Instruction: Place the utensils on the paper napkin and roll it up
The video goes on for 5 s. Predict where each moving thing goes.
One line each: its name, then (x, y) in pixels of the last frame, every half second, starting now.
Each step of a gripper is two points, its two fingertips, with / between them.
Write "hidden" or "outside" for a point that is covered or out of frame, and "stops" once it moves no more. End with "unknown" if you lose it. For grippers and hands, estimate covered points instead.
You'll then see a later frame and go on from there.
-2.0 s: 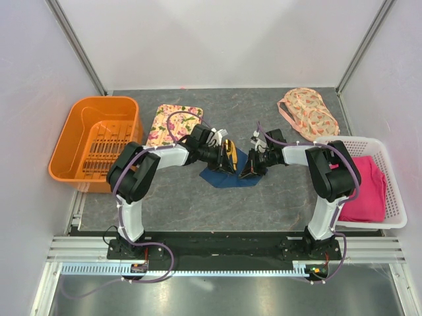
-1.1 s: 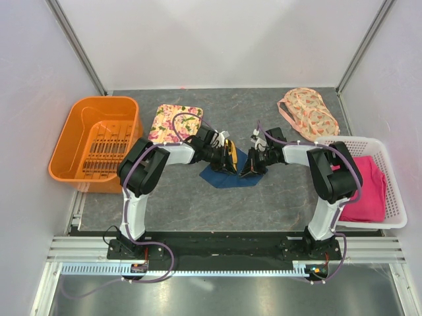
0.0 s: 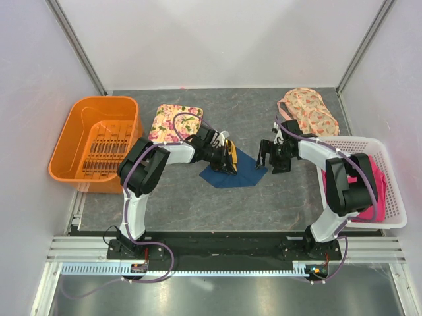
robot's left gripper: (236, 173)/(236, 173) (236, 173)/(236, 173) (236, 174)/(236, 174) (236, 174)/(236, 174) (236, 174)/(236, 174) (236, 174)/(236, 174) (236, 174)/(236, 174) (236, 173)/(236, 173) (234, 172)/(234, 172) (228, 181)/(228, 181) (227, 181)/(227, 181)
robot's right gripper: (256, 168)/(272, 172) (246, 165)/(258, 171) (242, 164)/(250, 171) (245, 168)/(255, 174) (253, 169)/(260, 172) (252, 169)/(252, 169) (241, 169)/(241, 169) (237, 170)/(237, 170) (237, 170)/(237, 170) (237, 170)/(237, 170) (233, 170)/(233, 170)

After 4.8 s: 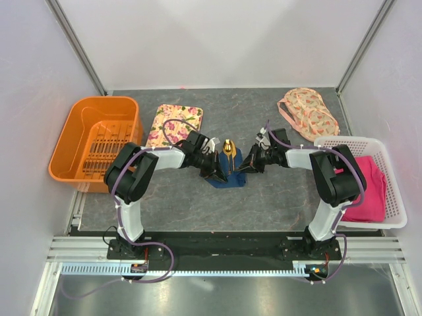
robot's left gripper: (227, 181)/(227, 181) (227, 182)/(227, 182) (226, 183)/(226, 183) (218, 178)/(219, 177) (212, 178)/(212, 178) (211, 181)/(211, 181) (206, 164)/(208, 163) (215, 156)/(216, 155) (217, 168)/(217, 168) (214, 174)/(214, 174) (214, 174)/(214, 174)
robot's right gripper: (236, 170)/(236, 170) (230, 169)/(230, 169) (224, 172)/(224, 172) (224, 173)/(224, 173) (223, 172)/(223, 172) (220, 173)/(222, 175) (216, 168)/(222, 174) (218, 171)/(221, 174) (219, 172)/(220, 174) (220, 154)/(222, 155) (226, 164)/(226, 164)

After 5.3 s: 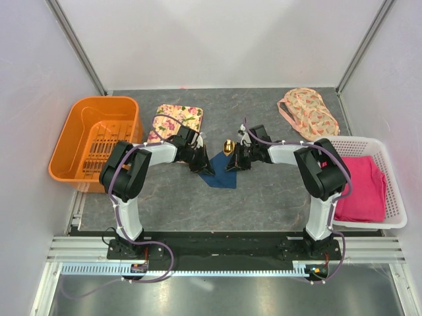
robot's left gripper: (214, 174)/(214, 174) (213, 170)/(216, 169) (226, 179)/(227, 179) (226, 181)/(226, 181) (228, 176)/(228, 176) (227, 177)/(227, 177) (225, 176)/(225, 176) (228, 172)/(229, 171) (225, 178)/(225, 178) stops
robot's right gripper: (225, 170)/(225, 170) (224, 172)/(224, 172) (224, 174)/(224, 174) (225, 173)/(225, 173) (229, 164)/(229, 164) (228, 164)/(228, 164) (227, 166)/(227, 166) (226, 166)/(226, 166) (227, 163)/(227, 163) (228, 154)/(228, 154) (227, 163)/(227, 163)

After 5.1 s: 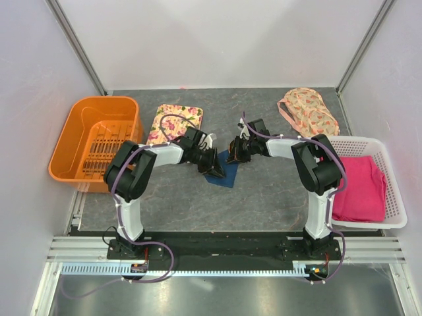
robot's left gripper: (221, 176)/(224, 175) (198, 171)/(206, 167) (197, 172)/(206, 167) (207, 167)/(214, 163) (211, 166)/(219, 162) (204, 169)/(210, 165) (203, 174)/(209, 169) (207, 170)/(207, 170) (221, 170)/(221, 170) stops

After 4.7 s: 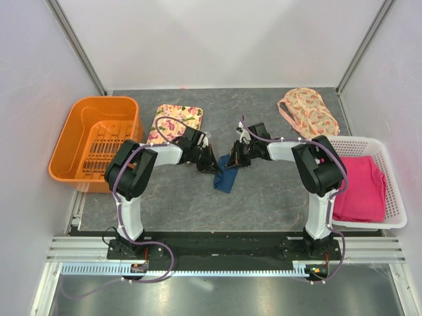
robot's left gripper: (221, 172)/(221, 172) (220, 172)/(220, 172) (219, 172)/(219, 172) (219, 172)/(219, 172) (220, 168)/(220, 168) (229, 170)/(229, 170) (232, 177)/(232, 177) stops
robot's right gripper: (226, 168)/(226, 168) (230, 164)/(230, 164) (230, 166)/(230, 166) (230, 170)/(230, 170) (229, 170)/(229, 170) (229, 170)/(229, 170) (229, 170)/(229, 170) (230, 169)/(230, 169) (233, 161)/(233, 161) (233, 165)/(233, 165) (237, 159)/(237, 159)

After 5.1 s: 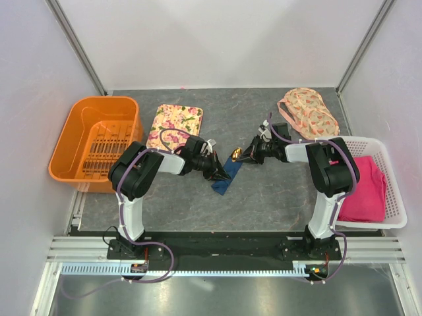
robot's left gripper: (230, 179)/(230, 179) (230, 179)/(230, 179) (230, 179)/(230, 179) (231, 174)/(231, 174) (234, 175)/(234, 175) (237, 178)/(237, 178) (237, 178)/(237, 178) (236, 179)/(241, 176) stops
robot's right gripper: (237, 160)/(237, 160) (237, 165)/(237, 165) (234, 167)/(234, 167) (233, 167)/(233, 167) (232, 167)/(232, 167) (231, 167)/(231, 167) (231, 167)/(231, 167) (238, 161)/(245, 166) (236, 161)/(243, 166) (236, 169)/(241, 172) (240, 178)/(240, 178)

